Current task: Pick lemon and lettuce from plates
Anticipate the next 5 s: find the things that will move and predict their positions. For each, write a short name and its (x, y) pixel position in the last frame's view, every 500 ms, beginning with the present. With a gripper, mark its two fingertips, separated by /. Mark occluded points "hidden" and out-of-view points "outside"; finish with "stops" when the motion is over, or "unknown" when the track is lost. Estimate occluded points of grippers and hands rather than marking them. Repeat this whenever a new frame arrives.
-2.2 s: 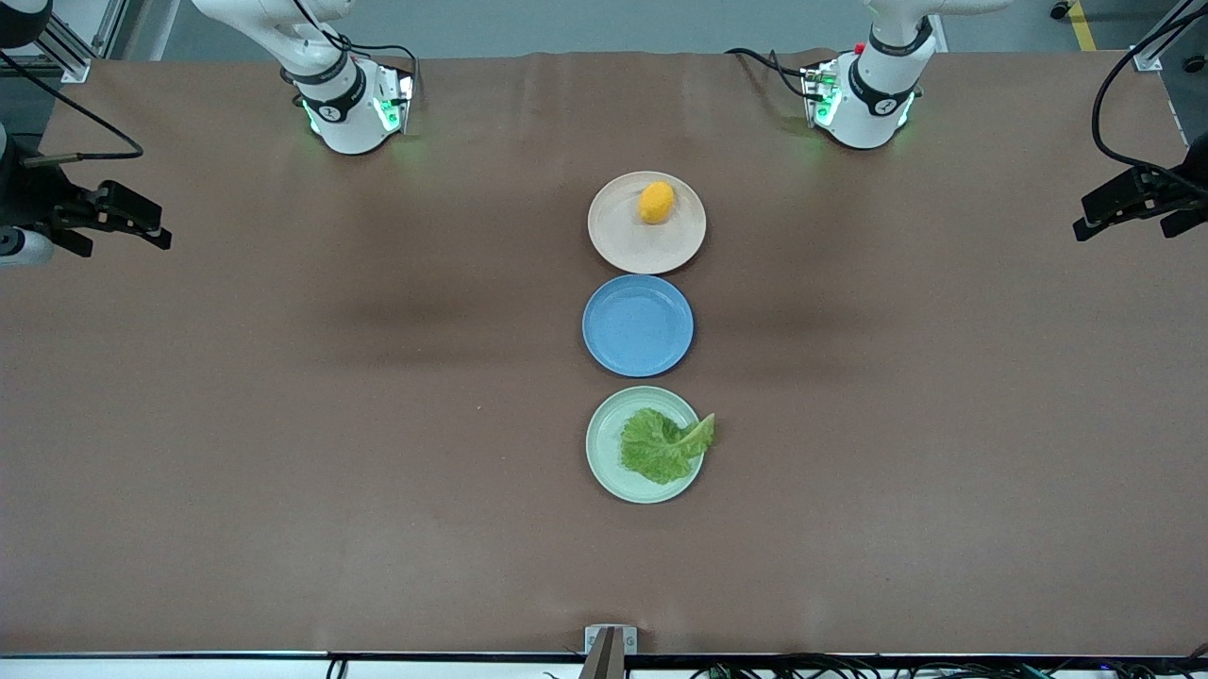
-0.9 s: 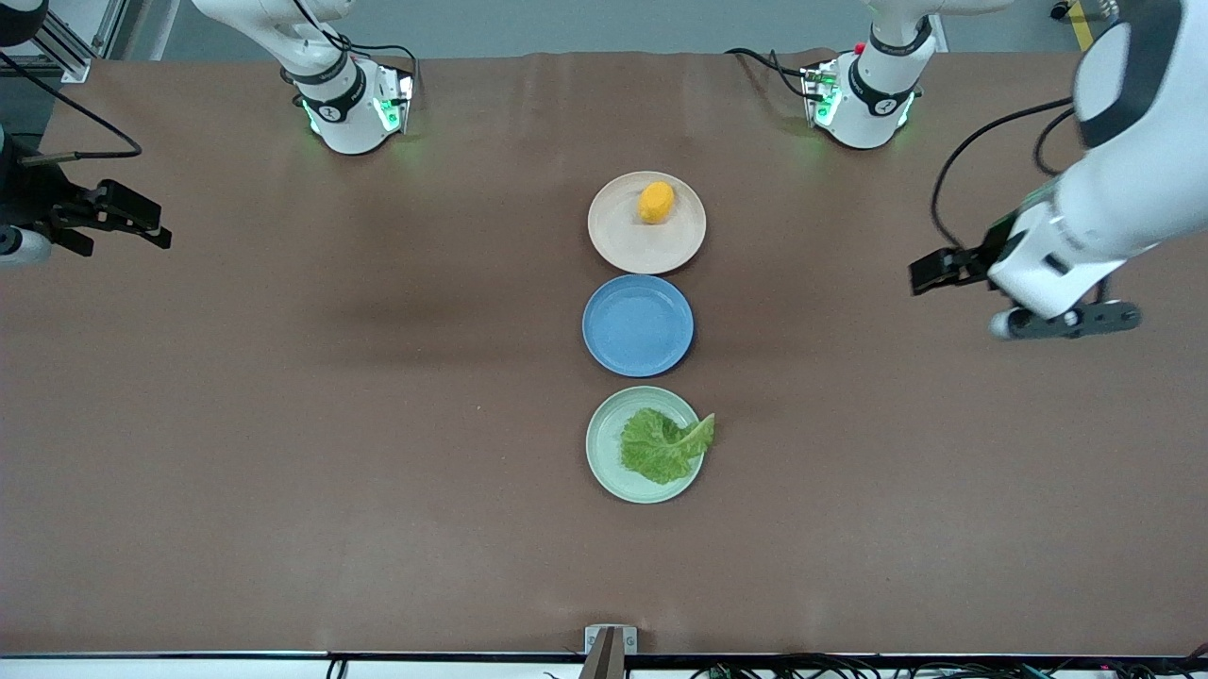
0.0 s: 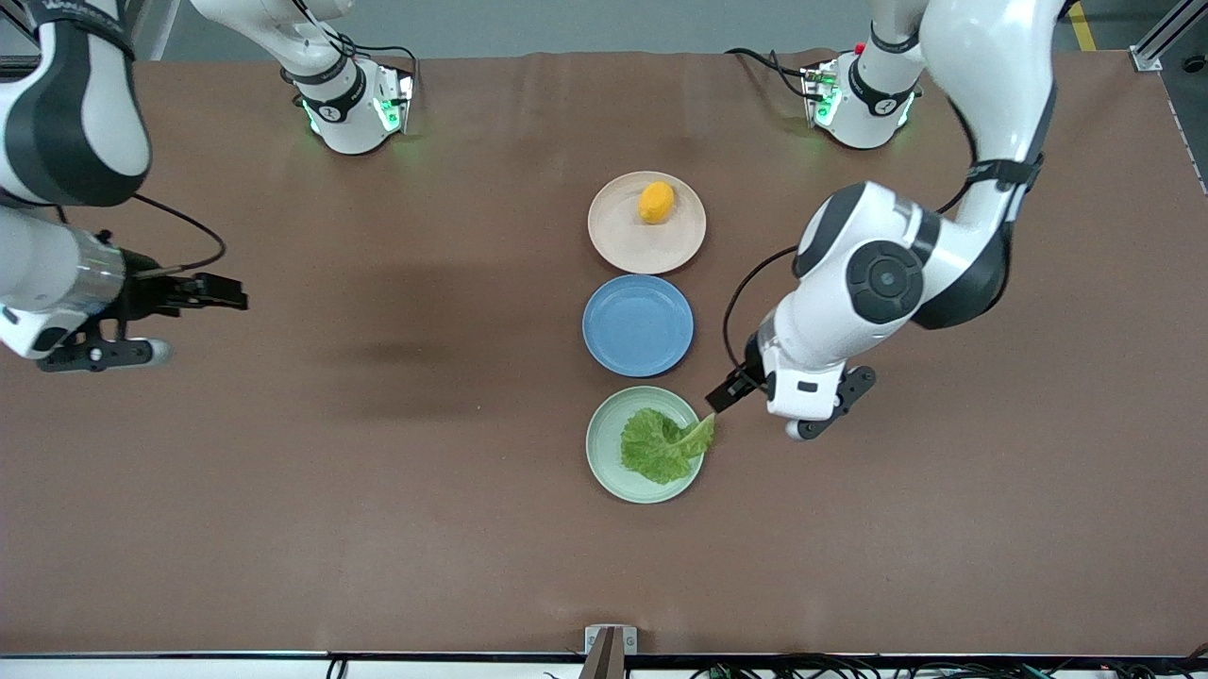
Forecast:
yellow lemon: (655, 202) (655, 202) (655, 202) (655, 202) (655, 202) (655, 202) (655, 206) (648, 227) (558, 285) (396, 342) (347, 344)
green lettuce leaf: (664, 445) (664, 445) (664, 445) (664, 445) (664, 445) (664, 446) (664, 451) (670, 465) (709, 483) (801, 442) (843, 402)
robot's left gripper: (716, 401)/(759, 365) (653, 450)/(682, 408) (641, 440)/(672, 402) (642, 446)/(673, 410) (638, 440)/(668, 407) (638, 436)/(665, 408) (646, 430)/(658, 418) (649, 434)/(652, 430) (683, 453)/(684, 451) (780, 403)/(781, 401) (829, 367)/(831, 365)
robot's right gripper: (183, 308)/(246, 302) (355, 266)/(416, 280) (555, 200)/(604, 224) (617, 192)/(659, 212) (625, 199)/(665, 218) (633, 202)/(671, 220) (639, 204)/(669, 219) (640, 224)/(668, 237) (538, 293)/(572, 303) (378, 349)/(413, 353) (335, 355)/(369, 356)

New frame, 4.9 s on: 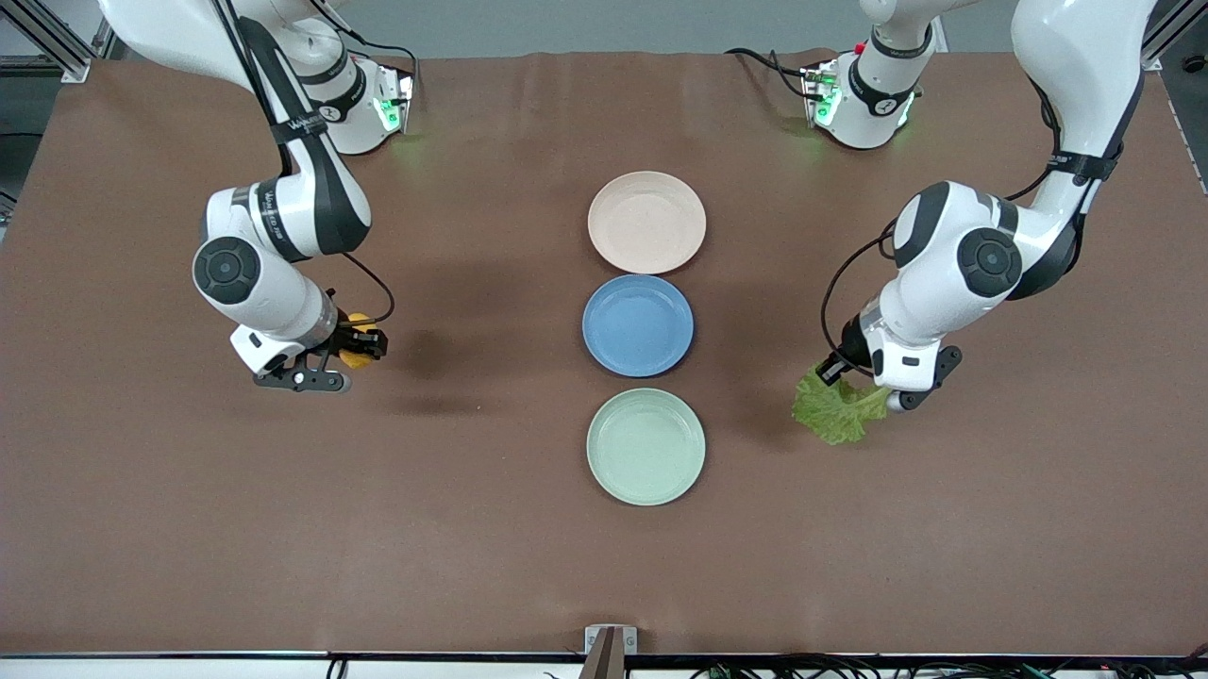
yellow lemon: (353, 343) (322, 349) (333, 349) stops
green lettuce leaf: (840, 407) (858, 380) (873, 377) stops
robot's left gripper: (823, 373)/(825, 371) (845, 349)/(847, 348) (865, 345)/(867, 344) (869, 359)/(889, 350) (928, 336)/(984, 324) (1013, 285)/(1079, 274) (1041, 268)/(1112, 256) (1079, 249)/(1154, 238) (1070, 240)/(1147, 231) stops
robot's right gripper: (339, 352)/(374, 354) (304, 361)/(337, 359) (319, 361)/(349, 356) (321, 362)/(351, 357) (300, 371)/(346, 362) (216, 364)/(271, 354) (122, 326)/(192, 321) (101, 330)/(175, 326) (99, 317)/(173, 313) (90, 289)/(161, 287) (90, 252)/(161, 249)

